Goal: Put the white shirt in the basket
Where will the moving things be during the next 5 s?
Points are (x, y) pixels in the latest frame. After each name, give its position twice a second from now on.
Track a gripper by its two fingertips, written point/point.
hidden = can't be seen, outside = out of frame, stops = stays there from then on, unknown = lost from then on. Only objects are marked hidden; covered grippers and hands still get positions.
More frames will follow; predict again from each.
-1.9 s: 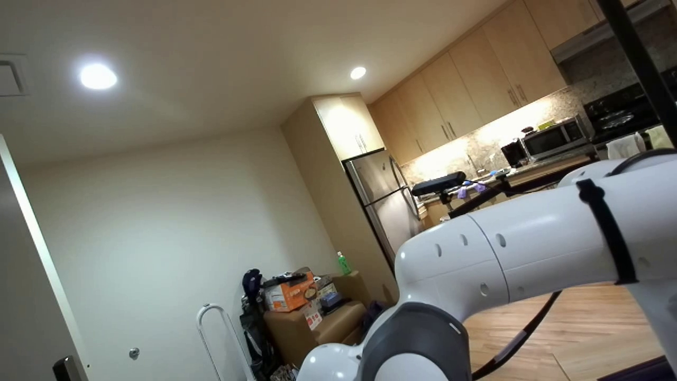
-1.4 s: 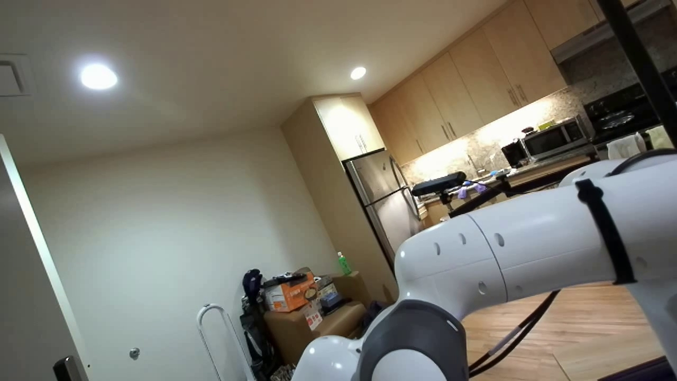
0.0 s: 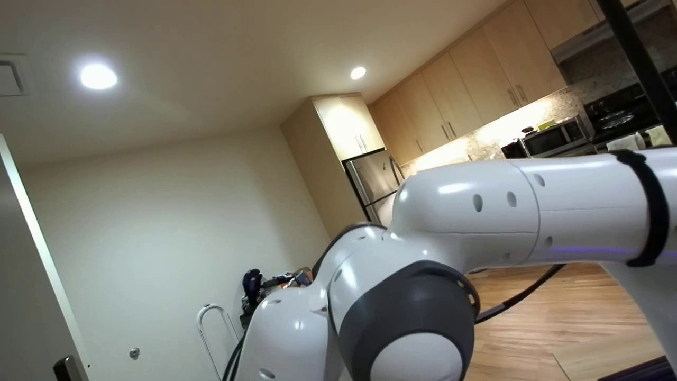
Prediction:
white shirt: hidden hidden hidden hidden hidden hidden hidden hidden (308, 362) (349, 323) (377, 350)
gripper: outside outside outside outside outside outside outside (284, 345)/(284, 347) (284, 310)/(284, 311) (329, 252)/(329, 253) (347, 325)/(346, 326)

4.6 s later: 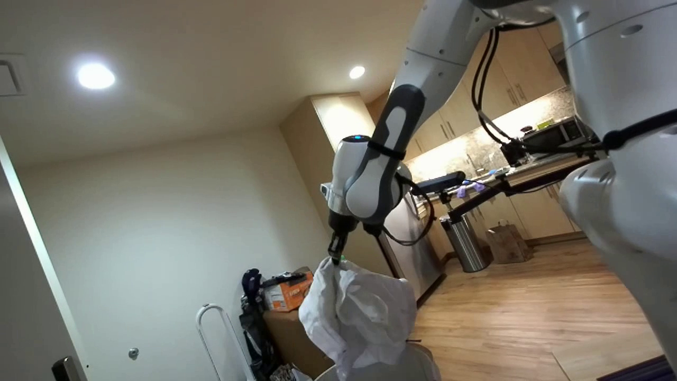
white shirt: (358, 315) (382, 359) (388, 363) (400, 363) (407, 361) (405, 362) (405, 365) (409, 366) (408, 367) (411, 368) (414, 368)
gripper: (335, 261)/(335, 262) (351, 335)/(351, 337) (355, 340)/(355, 341) (379, 347)/(379, 349) (394, 339)/(393, 340) (382, 348)/(381, 349) (381, 352)/(380, 353) (396, 370)/(395, 370) (390, 358)/(389, 359) outside outside

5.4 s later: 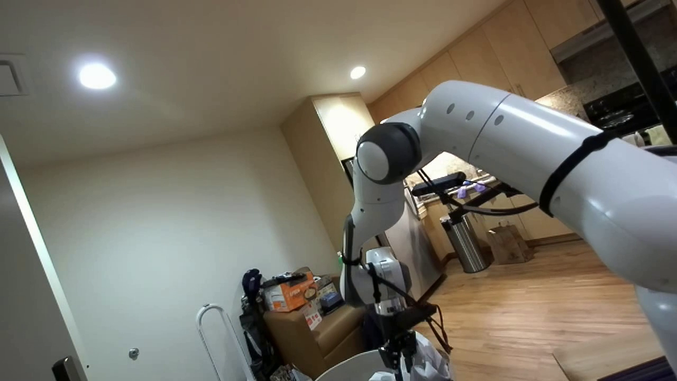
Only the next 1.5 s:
gripper: (411, 373)/outside (395, 313)/(377, 324) (398, 302)/(380, 312) (389, 297)/(376, 310)

